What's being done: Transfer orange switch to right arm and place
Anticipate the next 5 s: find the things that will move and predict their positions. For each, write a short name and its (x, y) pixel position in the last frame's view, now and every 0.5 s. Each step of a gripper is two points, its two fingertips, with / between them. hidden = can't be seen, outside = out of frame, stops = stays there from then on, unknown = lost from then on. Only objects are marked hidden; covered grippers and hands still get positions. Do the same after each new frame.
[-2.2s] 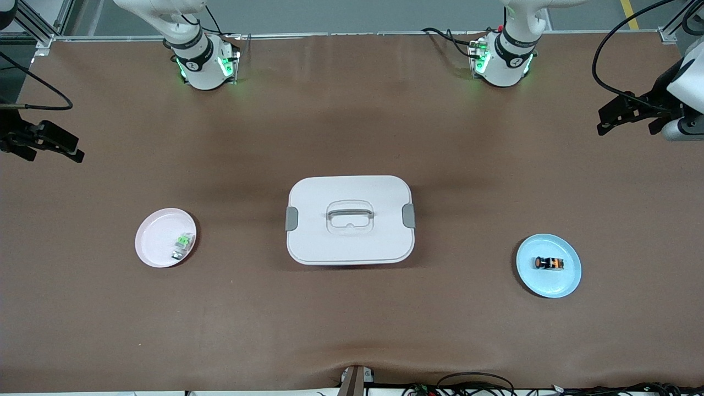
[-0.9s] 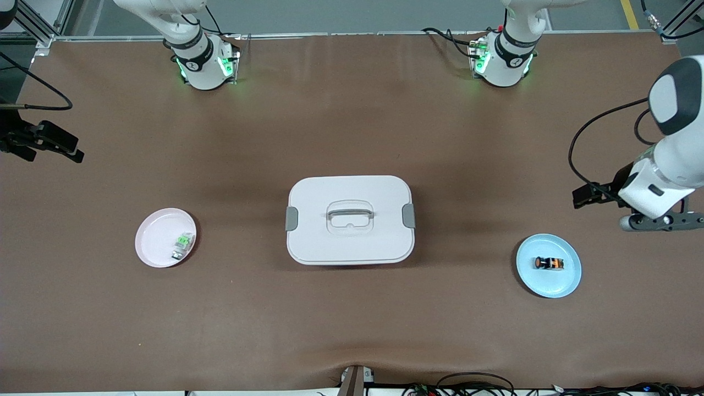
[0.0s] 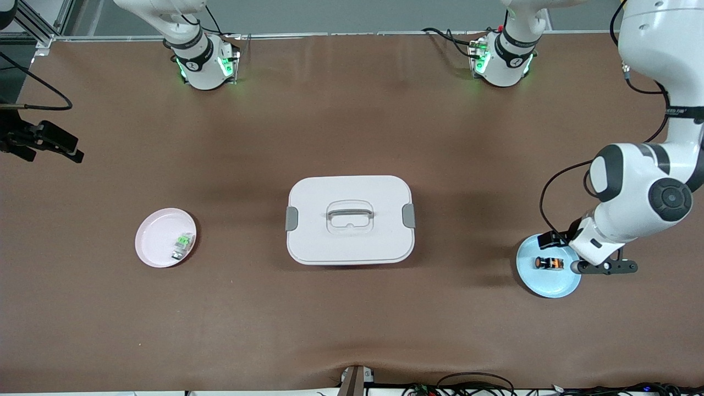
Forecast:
orange and black switch: (549, 263) (549, 263) (549, 263) (549, 263) (549, 263) (551, 259) (556, 251) (558, 241) (533, 209) (506, 178) (451, 152)
robot's left gripper: (543, 247)/(576, 246) (540, 255)/(572, 257) (537, 263)/(567, 265) (535, 264)/(565, 266) (535, 263)/(561, 266) (539, 265)/(562, 267) (550, 261)/(575, 264) (550, 244)/(576, 248) (538, 218)/(563, 221) (497, 179)/(523, 177) (444, 155)/(468, 147)

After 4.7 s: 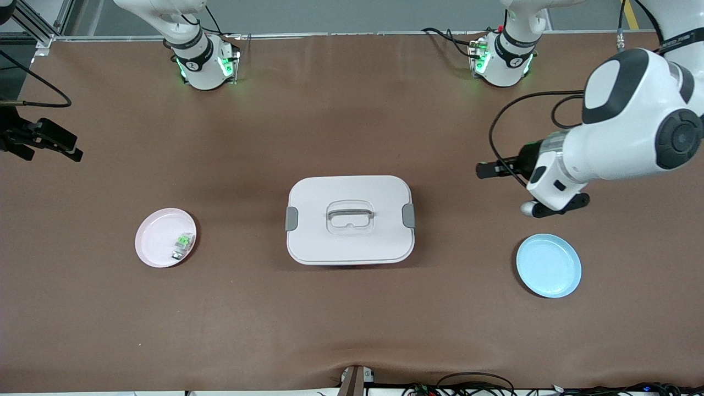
orange and black switch: (486, 169) (432, 142) (386, 132) (364, 130) (342, 128) (326, 128) (320, 127) stops
robot's left gripper: (480, 172)/(505, 167) (425, 145)/(449, 134) (377, 140)/(399, 123) (344, 149)/(361, 128) (329, 143)/(346, 121) (317, 145)/(332, 123) (311, 143)/(326, 120) stops
robot's right gripper: (34, 156)/(79, 157) (30, 151)/(76, 152) (33, 151)/(79, 150) (83, 139)/(114, 145) (113, 132)/(138, 142) (157, 126)/(182, 136) (207, 117)/(229, 127) (258, 113)/(280, 119) (285, 112)/(307, 118) (297, 117)/(321, 122) (305, 124)/(329, 129)

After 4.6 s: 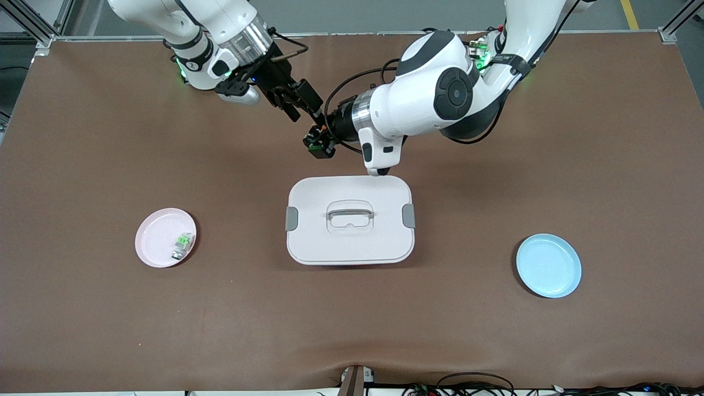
orange and black switch: (318, 128) (317, 128) (317, 129) (317, 129) (317, 130) (312, 136) (280, 152) (224, 170) (174, 180) (152, 187) (148, 199)
robot's left gripper: (308, 145)/(323, 122) (307, 144)/(322, 121) (305, 143)/(321, 120) (306, 144)/(322, 121) (304, 146)/(324, 116) (312, 149)/(333, 120) (352, 168)/(375, 140) (416, 195)/(443, 169) (475, 208)/(507, 188) (551, 220)/(585, 203) (599, 205)/(641, 195)
robot's right gripper: (298, 119)/(322, 124) (306, 125)/(330, 130) (313, 128)/(329, 132) (316, 130)/(328, 132) (318, 129)/(330, 131) (316, 131)/(329, 131) (273, 147)/(288, 143) (215, 170)/(229, 161) (154, 187)/(165, 175) (142, 194)/(151, 182) (137, 206)/(143, 194)

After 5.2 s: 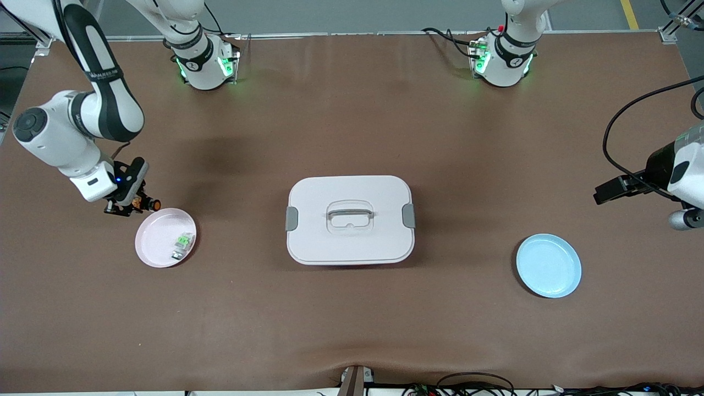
orange and black switch: (147, 205) (153, 214) (158, 224) (159, 230) stops
robot's left gripper: (599, 200)/(641, 190) (614, 179)/(662, 173) (609, 155)/(658, 150) (596, 137)/(644, 135) (595, 125)/(643, 125) (594, 124)/(642, 124) (593, 126)/(641, 125) (593, 130)/(640, 129) stops
robot's right gripper: (139, 212)/(145, 200) (148, 222)/(154, 210) (151, 231)/(157, 220) (151, 239)/(157, 227) (151, 239)/(157, 228) (152, 241)/(158, 230) (152, 243)/(158, 231) (145, 249)/(158, 223) (138, 246)/(153, 220) (112, 240)/(134, 214) (67, 228)/(101, 208)

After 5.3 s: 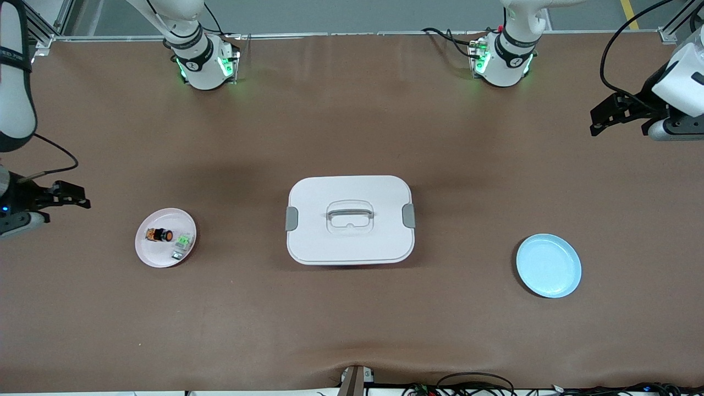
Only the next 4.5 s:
robot's right gripper: (49, 218)/(86, 205) (20, 199)/(61, 185) outside/(43, 182) outside/(38, 188) (1, 174)/(42, 178) (7, 166)/(50, 168) (15, 156)/(61, 155) (19, 145)/(67, 141) stops

